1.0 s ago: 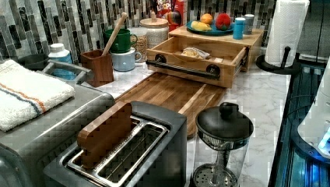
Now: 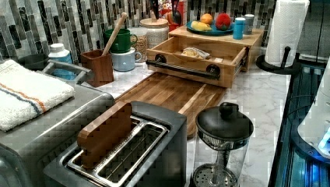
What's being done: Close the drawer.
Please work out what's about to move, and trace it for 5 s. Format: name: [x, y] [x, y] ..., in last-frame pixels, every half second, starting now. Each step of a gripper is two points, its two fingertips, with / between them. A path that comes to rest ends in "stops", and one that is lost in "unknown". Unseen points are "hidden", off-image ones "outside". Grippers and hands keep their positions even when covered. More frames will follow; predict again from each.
wooden drawer with black handle: [197, 60] [197, 60] [197, 60] [197, 60] [197, 60] [197, 60] [197, 60] [198, 59] [201, 57] [204, 55] [208, 51]
black robot gripper: [157, 19]/[174, 14] [158, 34]/[178, 29] [164, 52]/[173, 49] [165, 64]/[169, 62] [163, 71]/[166, 70] [170, 84]/[172, 82] [179, 90]/[181, 89] [182, 84]/[185, 83] [185, 78]/[187, 77] [188, 75]/[190, 74] [192, 70]/[194, 69]

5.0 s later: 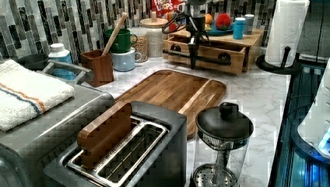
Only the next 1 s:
wooden drawer with black handle: [208, 51] [212, 48] [213, 47]
black robot gripper: [192, 70]/[194, 69] [199, 64]/[201, 63] [201, 63]/[203, 61]

